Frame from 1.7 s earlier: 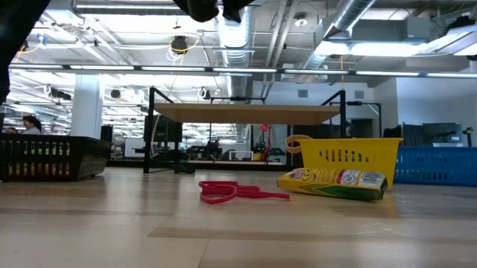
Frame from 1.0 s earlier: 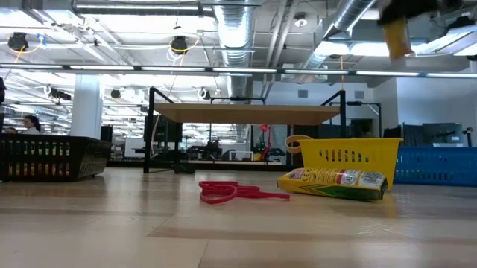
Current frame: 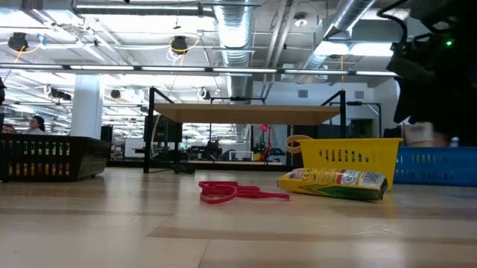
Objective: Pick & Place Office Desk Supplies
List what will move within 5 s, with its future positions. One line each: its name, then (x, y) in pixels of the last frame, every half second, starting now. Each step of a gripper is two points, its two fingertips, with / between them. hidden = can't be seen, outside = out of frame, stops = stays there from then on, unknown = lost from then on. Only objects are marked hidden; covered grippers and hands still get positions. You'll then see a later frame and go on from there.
yellow crayon box: (333, 183) (333, 183) (333, 183) (333, 183) (338, 184) (347, 173) (350, 155) hidden hidden hidden hidden
robot's left gripper: outside (236, 32)/(223, 22) (274, 151)/(255, 159) (322, 149)/(304, 161) (333, 176)/(311, 192) (344, 173)/(333, 183) (361, 86)/(352, 93) outside outside outside outside
robot's right gripper: (394, 121)/(408, 123) outside/(332, 8) (315, 3)/(322, 28) (316, 1)/(322, 27) outside/(322, 26) outside/(322, 21) outside/(333, 19) outside outside outside outside

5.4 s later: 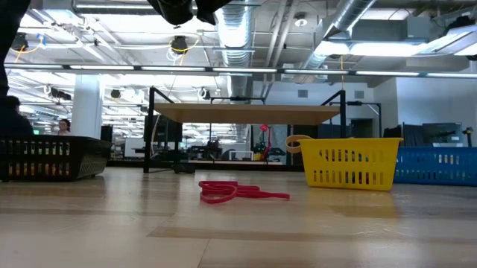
yellow crayon box: hidden hidden hidden hidden hidden hidden hidden (326, 4) (387, 77) (426, 136) hidden
robot's left gripper: outside outside outside outside outside outside outside outside outside outside (222, 13)/outside
robot's right gripper: outside outside outside outside outside outside outside outside (366, 65)/(371, 68) (408, 105)/(417, 105) outside/(325, 25)

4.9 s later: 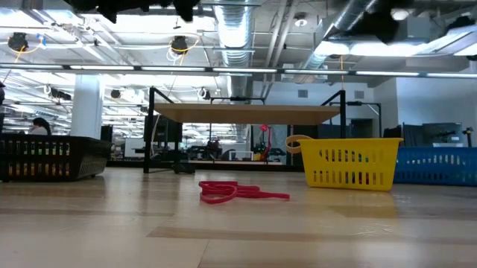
red rubber band: (240, 194) (240, 194) (239, 194) (238, 194) (238, 194) (240, 186) (255, 128) (276, 13) (278, 13) (281, 13) (277, 39)
red rubber band: (228, 187) (228, 186) (228, 187) (228, 188) (230, 188) (235, 175) (250, 102) (274, 4) (278, 5) (282, 6) (282, 9)
robot's left gripper: outside (228, 112)/(213, 99) (228, 194)/(214, 189) (227, 154)/(227, 154) (234, 164)/(219, 157) (227, 190)/(211, 192) (272, 36)/(272, 36) outside outside outside outside
robot's right gripper: (334, 17)/(338, 44) (320, 31)/(321, 55) (327, 32)/(327, 56) (325, 26)/(326, 50) (332, 25)/(332, 49) (333, 27)/(333, 50) (322, 33)/(327, 49) outside outside outside outside

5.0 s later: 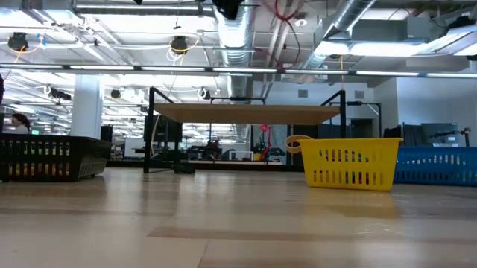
red rubber band: (277, 39) (373, 26) (405, 127) (426, 190) (432, 205) stops
red rubber band: (282, 9) (350, 7) (318, 13) (304, 18) (312, 76) hidden hidden hidden hidden hidden hidden
small black clip: (184, 169) (184, 169) (184, 169) (184, 169) (184, 169) (184, 169) (184, 169) (184, 169) (184, 169) (200, 148) (220, 123)
robot's left gripper: outside (235, 33)/(217, 6) outside (293, 46)/(284, 15) outside (261, 17)/(256, 1) (257, 88)/(254, 81) (196, 162)/(198, 169) (184, 161)/(186, 171) (188, 174)/(188, 176) (206, 160)/(206, 160)
robot's right gripper: outside outside outside outside (311, 63)/(311, 63) (335, 107)/(335, 108) (344, 72)/(339, 95) (333, 9)/(322, 44) (348, 41)/(337, 64) (353, 34)/(340, 59) (351, 29)/(339, 56)

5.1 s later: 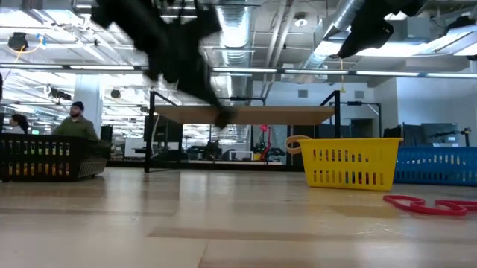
red rubber band: (432, 205) (432, 205) (432, 205) (432, 205) (432, 205) (432, 205) (432, 205) (432, 205) (444, 208) (425, 202) hidden
small black clip: (224, 118) (230, 14) (276, 3) (277, 8) (350, 38) hidden hidden hidden hidden hidden hidden
robot's left gripper: (225, 117)/(225, 117) outside outside outside outside (282, 35)/(276, 25) (362, 138)/(352, 146) (402, 174)/(383, 194) (433, 195)/(411, 214) (408, 198)/(408, 198) outside
robot's right gripper: (351, 29)/(338, 56) outside/(329, 19) outside outside (344, 77)/(344, 77) (341, 96)/(339, 108) (356, 23)/(359, 47) (355, 31)/(357, 53) (349, 15)/(352, 41) (347, 8)/(350, 37) outside/(342, 10)

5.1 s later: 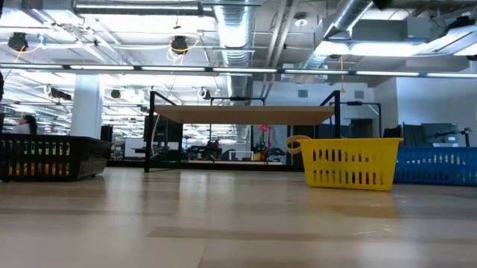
black plastic basket: (52, 157) (52, 157) (52, 157) (52, 157) (52, 157) (52, 157) (52, 157) (52, 157) (52, 157) (52, 157) (69, 128)
robot's left gripper: outside outside outside outside outside outside (166, 62)/(160, 59) (109, 115)/(118, 114) (92, 127)/(118, 121) (91, 154)/(118, 153) (117, 130)/(117, 130)
robot's right gripper: outside outside outside outside (309, 14)/(309, 14) (337, 125)/(336, 126) (349, 33)/(342, 54) (350, 20)/(347, 42) (376, 40)/(366, 54) (391, 33)/(374, 45) (391, 39)/(378, 45)

